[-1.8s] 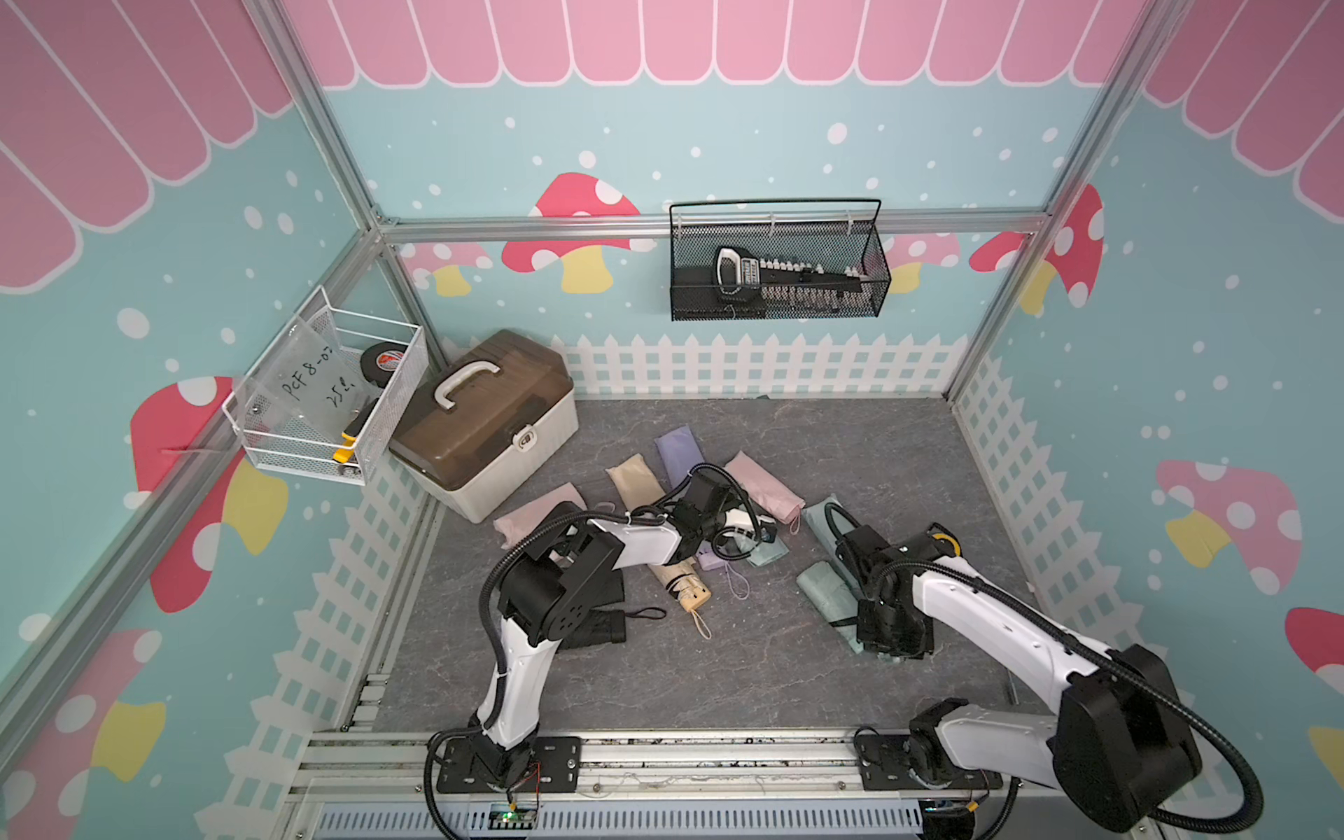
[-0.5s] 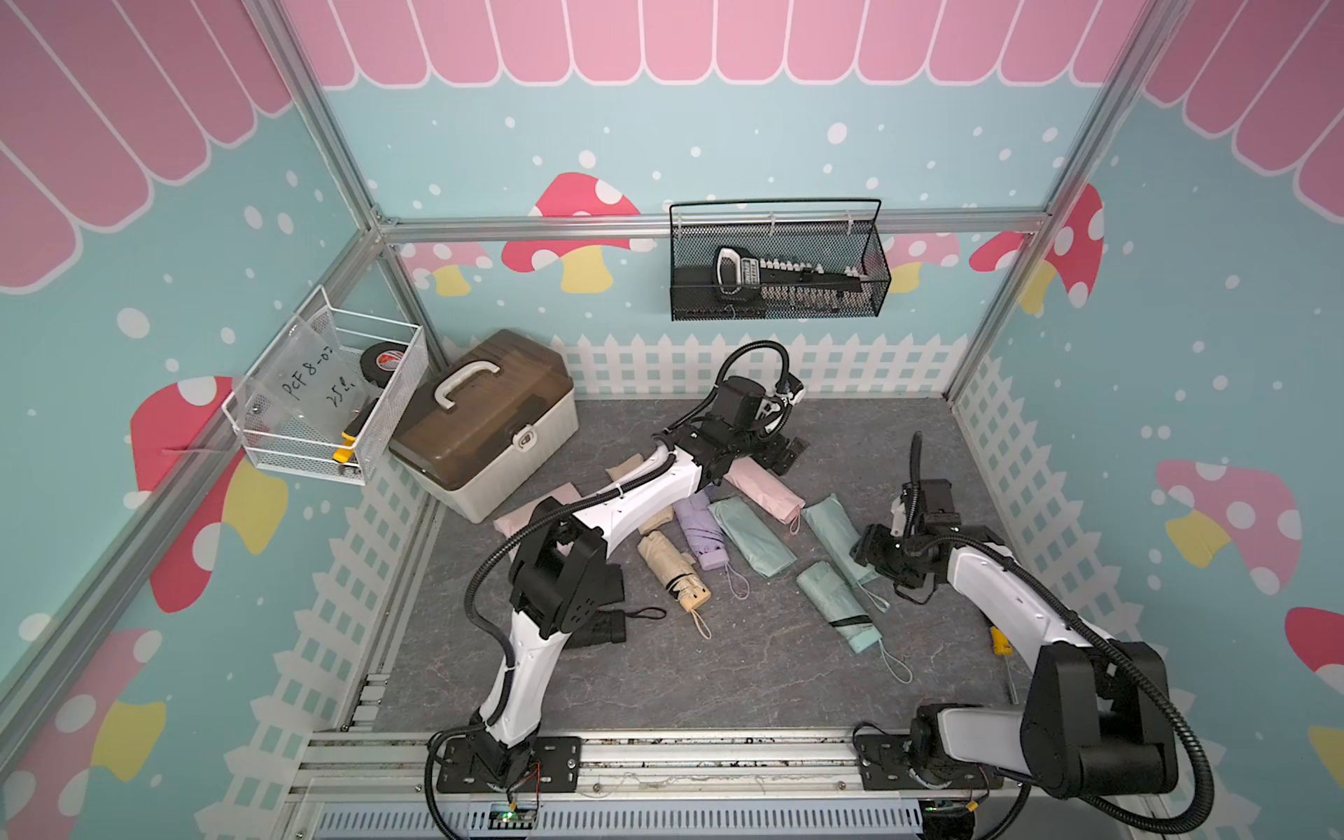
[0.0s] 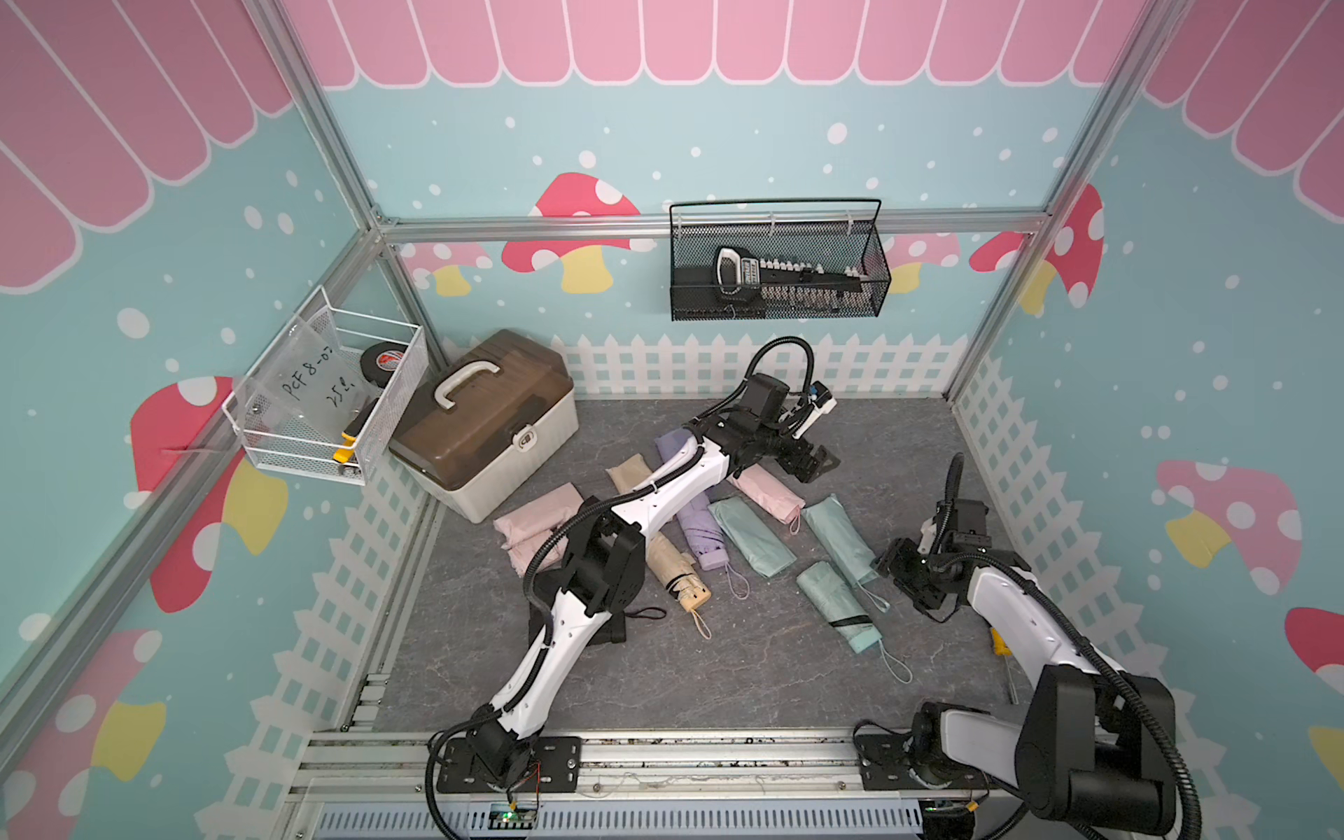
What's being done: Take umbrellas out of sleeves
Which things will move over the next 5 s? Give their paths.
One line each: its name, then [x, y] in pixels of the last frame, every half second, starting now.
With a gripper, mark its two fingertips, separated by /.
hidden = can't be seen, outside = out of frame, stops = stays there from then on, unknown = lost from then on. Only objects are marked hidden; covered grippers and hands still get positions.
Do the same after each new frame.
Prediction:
mint green umbrella sleeve: [838, 535] [838, 535] [838, 535] [838, 535] [836, 534] [842, 528] [850, 525] [849, 522] [848, 512] stops
mint green folded umbrella: [846, 548] [846, 548] [846, 548] [846, 548] [846, 547] [848, 538] [852, 533] [851, 531] [849, 522] stops
robot's left gripper: [806, 432]/[836, 463] [811, 443]/[842, 469] [807, 448]/[837, 465] [783, 491]/[824, 498] [774, 469]/[815, 476] [783, 473]/[818, 471] [795, 482]/[831, 483] [803, 470]/[836, 463] [819, 474]/[843, 457] [830, 475]/[836, 469] [837, 465]/[838, 464]
robot's right gripper: [873, 564]/[897, 584] [871, 573]/[894, 593] [877, 586]/[902, 605] [872, 580]/[896, 598] [848, 549]/[882, 556] [838, 548]/[870, 551] [850, 546]/[875, 550] [845, 556]/[869, 559] [836, 533]/[858, 536] [833, 532]/[853, 534] [838, 528]/[868, 532]

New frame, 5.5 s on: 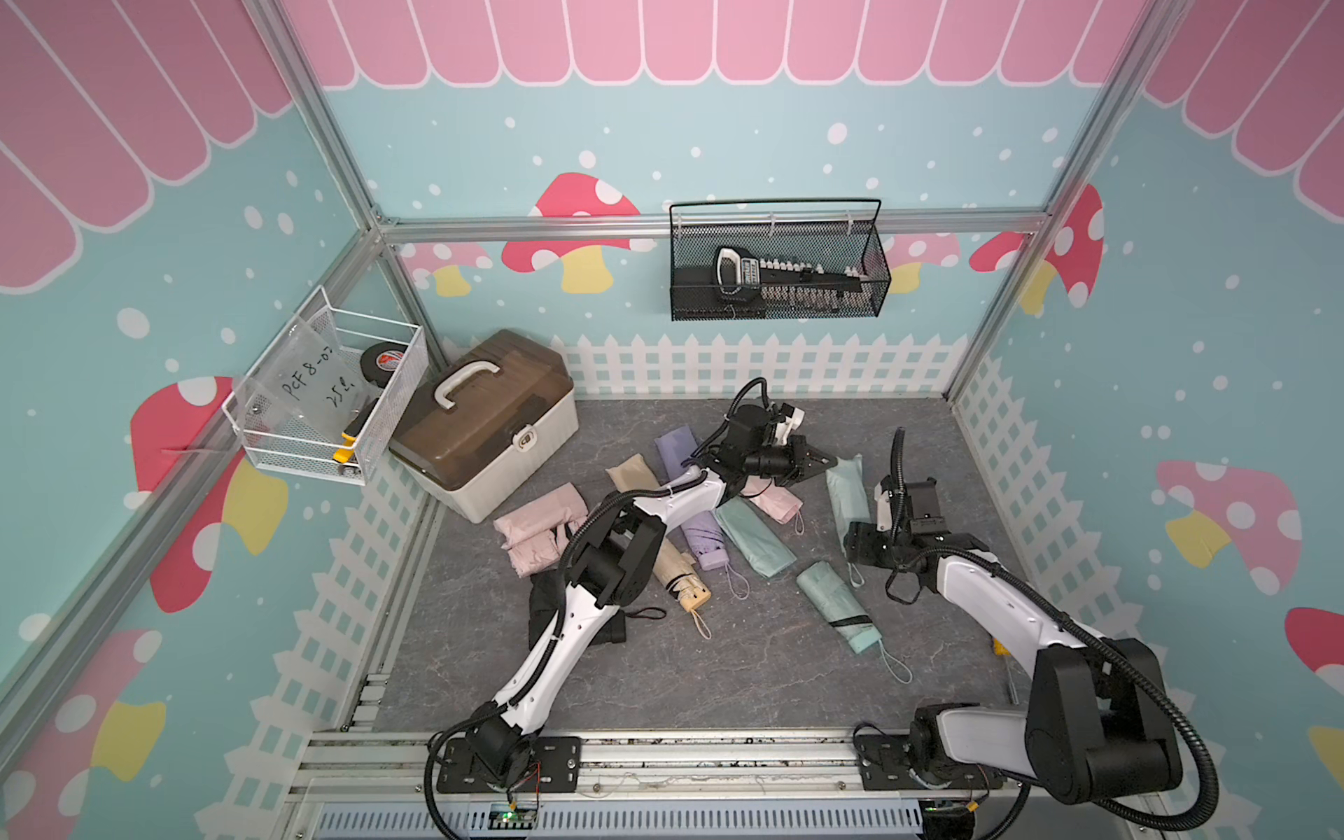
mint green umbrella sleeve: [848, 502] [839, 506] [834, 517] [834, 517] [835, 518] [836, 519] [836, 519] [839, 521] [846, 527] stops
robot's left gripper: [834, 464]/[835, 463] [831, 470]/[833, 470] [848, 439]/[850, 440] [811, 448]/[826, 451] [805, 454]/[821, 456] [806, 454]/[821, 455] [803, 461]/[818, 462] [793, 470]/[816, 470] [809, 487]/[836, 490] [827, 487]/[847, 488] [838, 494]/[840, 494]
robot's right gripper: [846, 541]/[882, 546] [856, 522]/[889, 531] [862, 527]/[895, 536] [849, 559]/[870, 567] [848, 580]/[863, 586] [856, 588]/[864, 591] [856, 578]/[866, 581] [871, 586]/[872, 586] [893, 587]/[894, 587] stops

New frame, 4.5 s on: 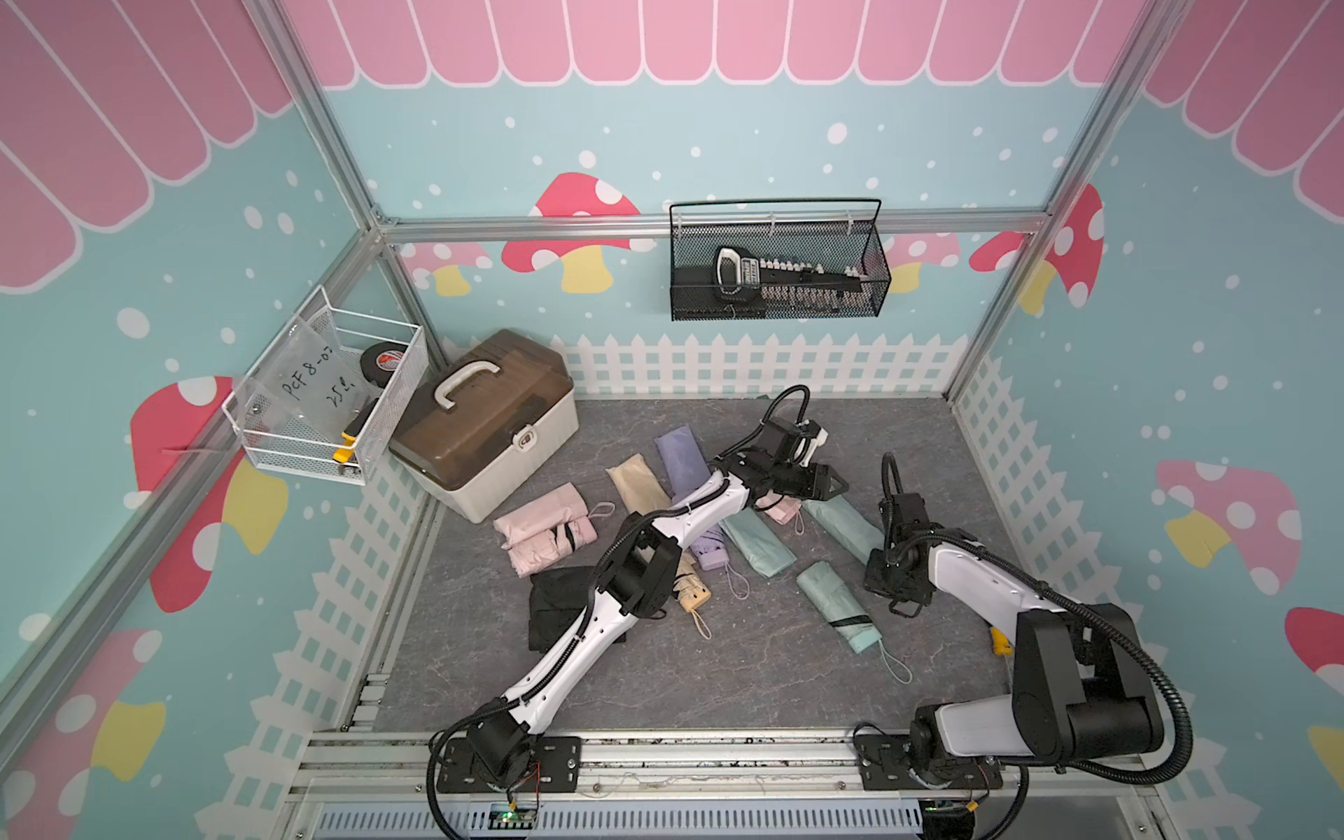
mint green umbrella sleeve: [846, 527] [848, 529] [843, 524] [844, 526] [847, 531] [849, 534] [850, 537] [847, 540] [846, 551] [834, 516] [822, 480]
mint green folded umbrella: [857, 538] [857, 538] [857, 536] [859, 539] [862, 543] [863, 546] [864, 546] [867, 552] [874, 566] [878, 559] [882, 553]
robot's left gripper: [827, 487]/[847, 488] [838, 494]/[840, 494] [822, 443]/[823, 444] [797, 477]/[823, 484] [816, 483]/[842, 488] [828, 496]/[851, 499] [841, 502]/[843, 502] [835, 506]/[836, 508] [829, 501]/[829, 502] [834, 454]/[834, 456] [812, 427]/[813, 428]
robot's right gripper: [886, 587]/[887, 588] [886, 589]/[887, 589] [893, 589]/[894, 589] [907, 589]/[908, 590] [903, 588]/[904, 588] [901, 588]/[902, 588] [902, 587]/[903, 588] [910, 588]/[911, 588] [930, 588]/[931, 589] [946, 595]/[947, 595] [927, 593]/[930, 594]

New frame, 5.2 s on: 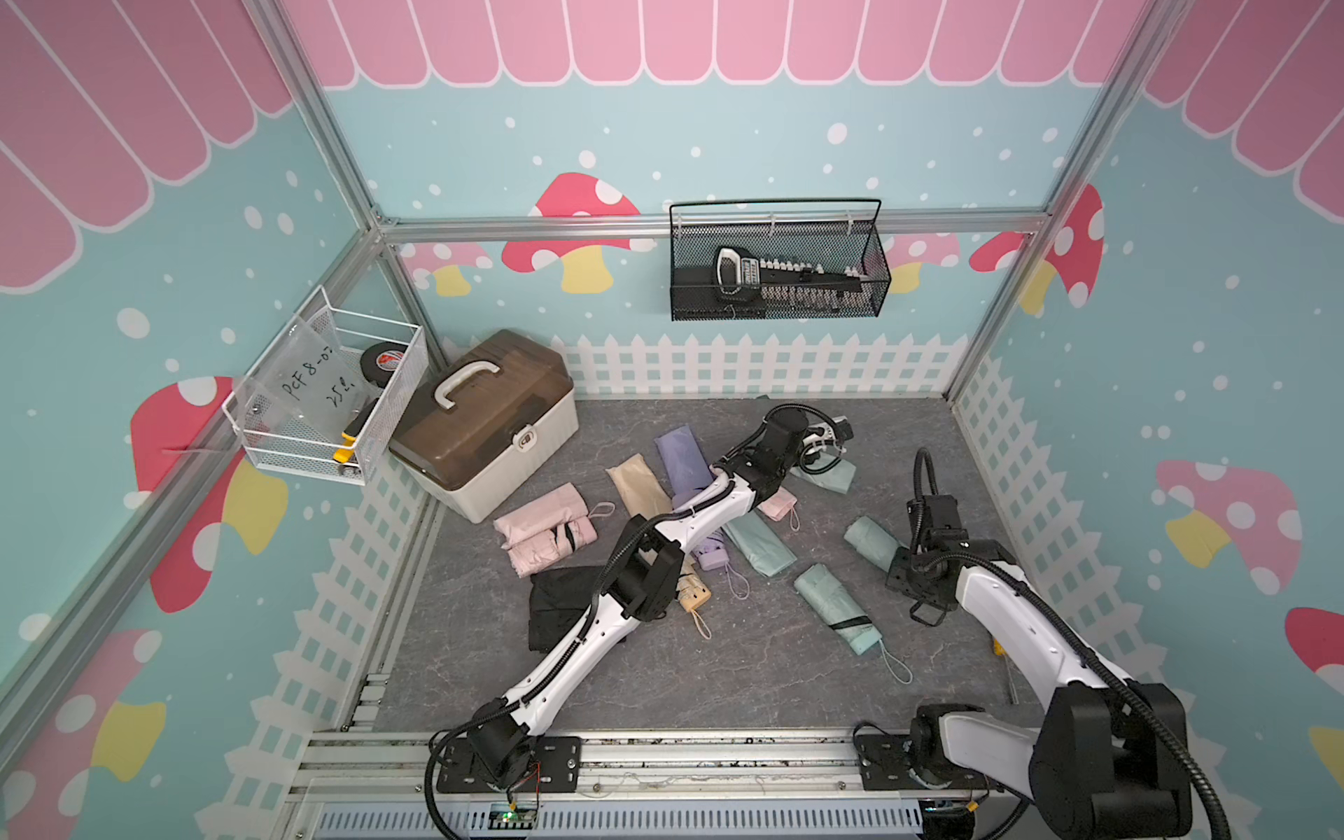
mint green folded umbrella: [884, 550] [886, 554] [880, 547] [878, 529] [884, 498] [886, 483] stops
pink umbrella in pink sleeve: [752, 483] [752, 483] [752, 483] [752, 483] [752, 483] [752, 483] [752, 483] [758, 489] [798, 523] stops
robot's left gripper: [803, 406]/[813, 435] [748, 369]/[789, 401] [712, 398]/[757, 420] [699, 392]/[745, 410] [704, 398]/[748, 417] [713, 408]/[750, 424] [718, 431]/[750, 441] [735, 458]/[761, 463] [765, 480]/[792, 489] [748, 454]/[776, 464] [744, 463]/[772, 472]
robot's right gripper: [897, 578]/[928, 590] [873, 541]/[908, 550] [853, 544]/[899, 550] [867, 528]/[883, 530] [882, 490]/[900, 495] [868, 471]/[903, 480] [834, 495]/[864, 502] [828, 550]/[857, 555] [841, 553]/[861, 556] [839, 575]/[859, 578] [838, 572]/[856, 574]

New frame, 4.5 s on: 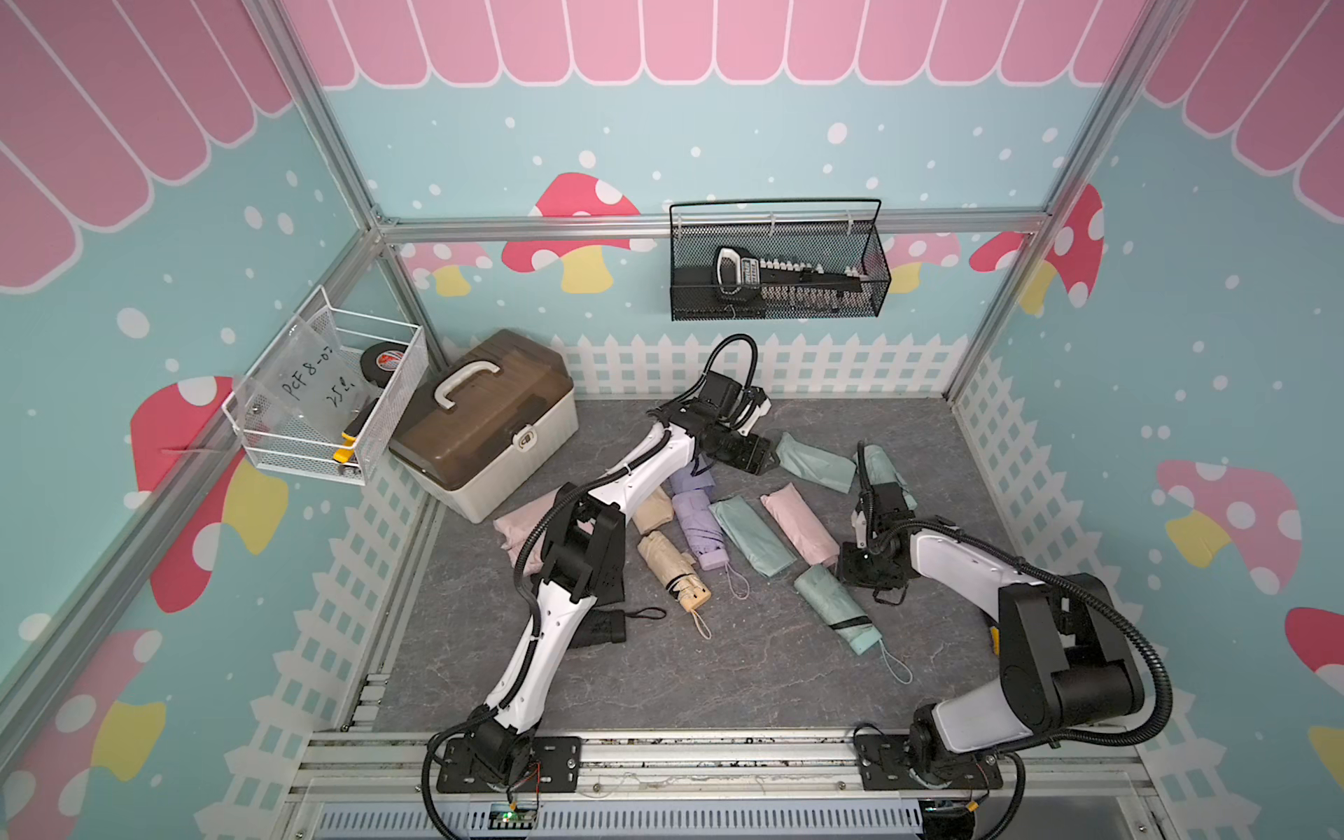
pink umbrella in pink sleeve: [798, 523] [798, 523] [798, 523] [798, 523] [799, 524] [800, 525] [802, 523] [802, 517] [796, 506] stops
robot's left gripper: [748, 454]/[776, 464] [744, 463]/[772, 472] [738, 463]/[768, 472] [758, 492]/[789, 488] [761, 500]/[793, 493] [770, 508]/[802, 499] [775, 503]/[805, 494] [790, 492]/[794, 491] [772, 469]/[776, 468] [771, 460]/[775, 460] [765, 438]/[774, 437]
robot's right gripper: [839, 575]/[859, 578] [838, 572]/[856, 574] [843, 566]/[844, 566] stops

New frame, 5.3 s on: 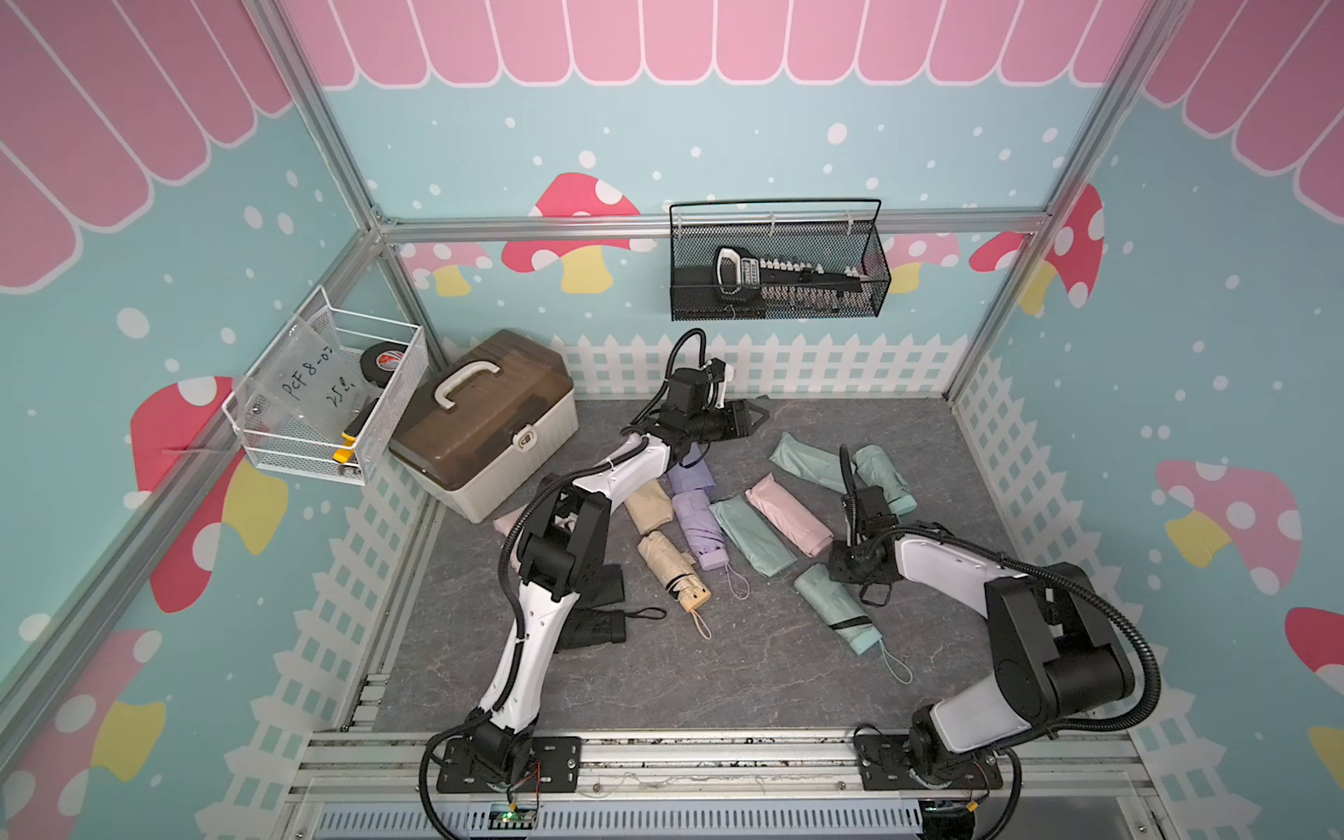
robot's left gripper: [750, 419]/[768, 415] [763, 452]/[786, 451] [764, 484]/[787, 486] [771, 480]/[772, 480] [754, 451]/[756, 452] [751, 428]/[781, 445] [770, 469]/[795, 475] [776, 487]/[778, 488] [772, 488]/[773, 490] [773, 487]/[773, 489] [778, 473]/[778, 475]

